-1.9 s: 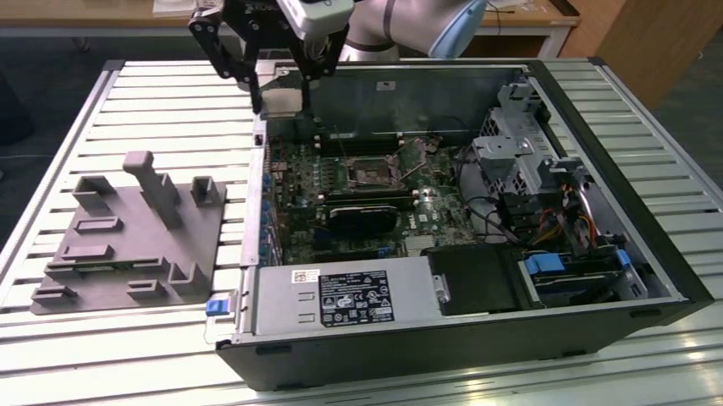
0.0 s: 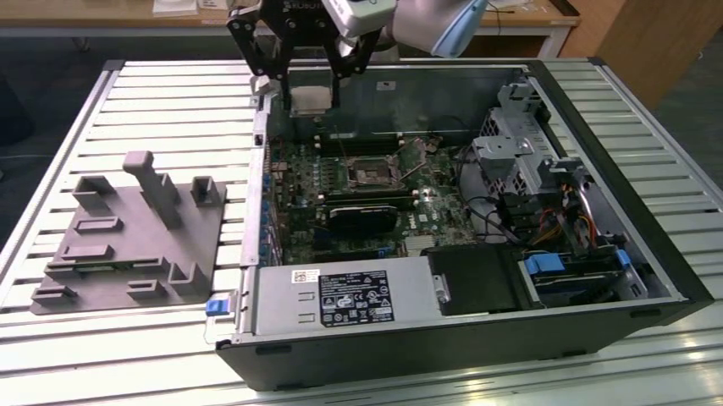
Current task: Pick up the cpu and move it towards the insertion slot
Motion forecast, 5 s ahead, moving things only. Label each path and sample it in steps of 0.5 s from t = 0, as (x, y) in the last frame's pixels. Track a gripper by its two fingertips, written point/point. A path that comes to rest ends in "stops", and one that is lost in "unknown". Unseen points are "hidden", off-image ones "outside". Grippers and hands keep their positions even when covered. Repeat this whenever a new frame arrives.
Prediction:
silver square CPU: (311, 100) (319, 100) (327, 99) (335, 98) (343, 98) (352, 97) (360, 96) (368, 96) (376, 96) (385, 95) (393, 95)
gripper: (331, 105)/(291, 106) (339, 104)/(299, 105) (347, 103)/(307, 105) (356, 103)/(316, 104) (364, 102)/(324, 104) (372, 102)/(333, 103) (380, 101)/(341, 103) (388, 101)/(349, 102) (396, 101)/(357, 102) (404, 100)/(365, 101) (411, 100)/(373, 101)

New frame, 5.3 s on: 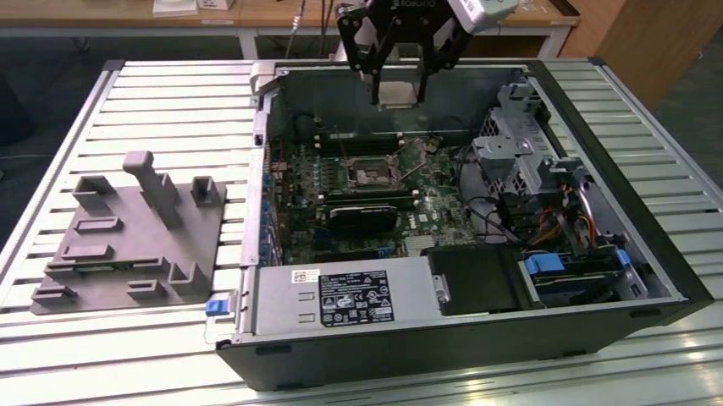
silver square CPU: (398, 95) (406, 94) (413, 94) (421, 93) (428, 93) (428, 88) (425, 80) (410, 78) (401, 78) (394, 79) (392, 80)
gripper: (415, 99)/(377, 100) (422, 99)/(385, 100) (430, 99)/(392, 100) (437, 98)/(400, 99) (445, 98)/(408, 99) (445, 93)/(408, 94) (439, 85)/(404, 85) (428, 83)/(393, 83) (417, 83)/(382, 84) (412, 83)/(377, 85) (408, 84)/(372, 86)

